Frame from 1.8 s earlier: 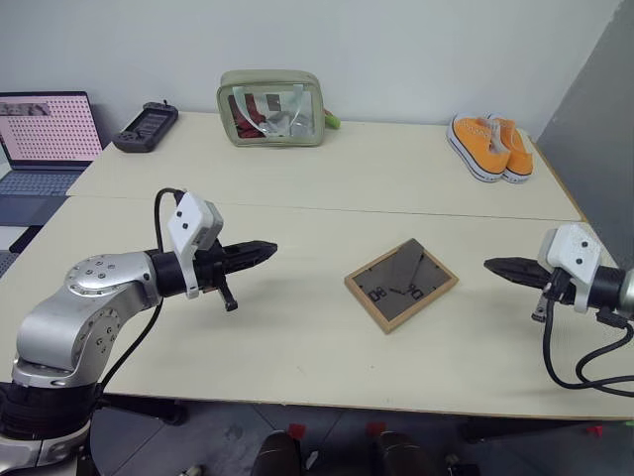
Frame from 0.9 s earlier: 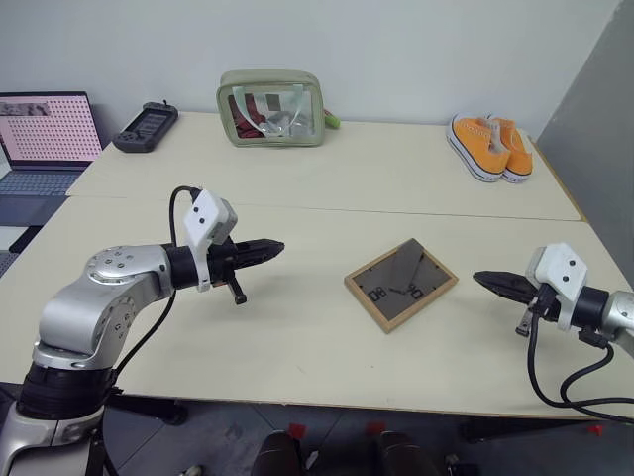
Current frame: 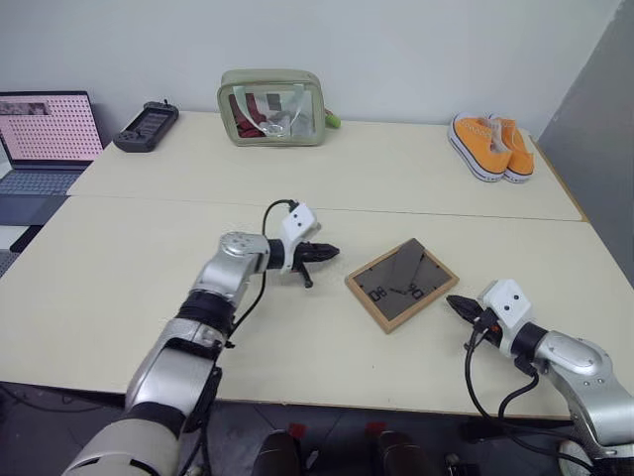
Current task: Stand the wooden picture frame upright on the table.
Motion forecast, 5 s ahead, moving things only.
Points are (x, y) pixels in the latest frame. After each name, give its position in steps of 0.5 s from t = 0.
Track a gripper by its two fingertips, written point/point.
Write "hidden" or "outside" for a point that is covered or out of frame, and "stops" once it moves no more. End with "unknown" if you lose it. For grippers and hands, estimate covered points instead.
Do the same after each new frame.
wooden picture frame: (401, 285) (401, 285) (393, 282) (389, 289) (387, 295) (387, 295) (387, 295) (387, 295) (387, 295) (386, 295) (372, 294)
left gripper: (340, 252)/(339, 250) (365, 266)/(364, 264) (362, 263)/(361, 261) (355, 275)/(354, 274) (332, 287)/(331, 285) (325, 291)/(323, 290) (335, 294)/(332, 296) (343, 294)/(332, 300) (353, 284)/(329, 295) (356, 287)/(332, 299) (353, 291)/(329, 307)
right gripper: (446, 298)/(447, 297) (444, 284)/(446, 282) (434, 282)/(436, 280) (419, 275)/(421, 273) (419, 277)/(421, 275) (423, 286)/(425, 284) (421, 294)/(423, 292) (419, 299)/(421, 297) (418, 298)/(420, 296) (417, 298)/(419, 296) (404, 299)/(406, 297)

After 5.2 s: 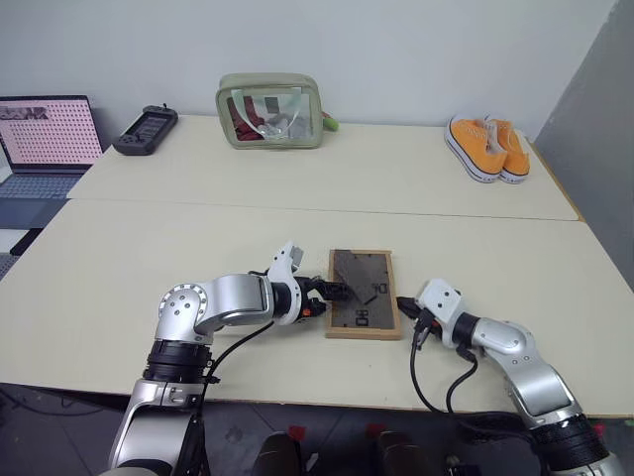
wooden picture frame: (363, 294) (350, 286) (355, 282) (355, 278) (329, 204) (343, 172) (355, 169) (354, 165) (358, 162) (357, 178) (352, 204)
left gripper: (353, 292)/(329, 308) (355, 293)/(335, 306) (355, 290)/(339, 299) (354, 284)/(339, 291) (326, 222)/(313, 226) (331, 201)/(318, 199) (342, 200)/(329, 198) (341, 196)/(327, 194) (348, 191)/(334, 190) (349, 201)/(335, 202) (345, 219)/(333, 223)
right gripper: (395, 299)/(397, 297) (382, 294)/(384, 292) (384, 294)/(386, 292) (385, 293)/(387, 291) (406, 267)/(408, 265) (395, 188)/(401, 180) (362, 165)/(384, 144) (351, 160)/(374, 138) (357, 167)/(381, 146) (379, 193)/(401, 164) (410, 227)/(426, 187)

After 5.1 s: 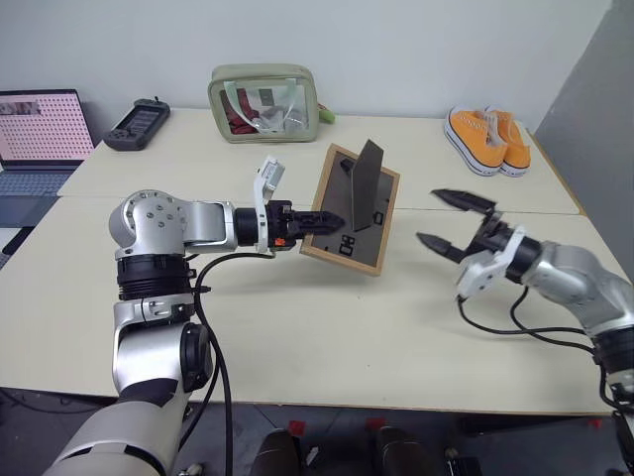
wooden picture frame: (351, 209) (357, 223) (362, 225) (360, 220) (360, 215) (360, 219) (353, 224) (342, 222) (331, 219) (329, 227) (333, 224)
left gripper: (345, 222)/(333, 227) (349, 235)/(337, 240) (354, 238)/(342, 243) (353, 233)/(341, 238) (354, 228)/(342, 234) (358, 227)/(339, 236) (346, 228)/(316, 237) (306, 231)/(270, 227) (265, 233)/(225, 217) (250, 228)/(209, 207) (256, 219)/(215, 198)
right gripper: (416, 234)/(431, 191) (394, 237)/(407, 200) (387, 233)/(393, 195) (385, 216)/(388, 200) (386, 213)/(389, 196) (385, 216)/(388, 198) (375, 223)/(379, 210) (357, 236)/(364, 224) (339, 248)/(349, 237) (329, 263)/(342, 252) (330, 269)/(344, 256)

